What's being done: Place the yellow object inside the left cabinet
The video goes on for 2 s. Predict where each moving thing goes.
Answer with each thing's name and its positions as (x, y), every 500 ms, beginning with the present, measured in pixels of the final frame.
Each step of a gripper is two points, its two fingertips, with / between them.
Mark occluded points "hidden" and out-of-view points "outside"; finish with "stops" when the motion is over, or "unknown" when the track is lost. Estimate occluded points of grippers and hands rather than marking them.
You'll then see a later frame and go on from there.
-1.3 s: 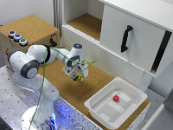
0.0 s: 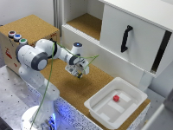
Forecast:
yellow block: (79, 76) (80, 71) (82, 51) (87, 36) (92, 29)
gripper: (82, 74)/(78, 71) (83, 68)/(80, 66) (85, 49)/(82, 48) (88, 33)/(85, 32) (95, 28)/(92, 27)

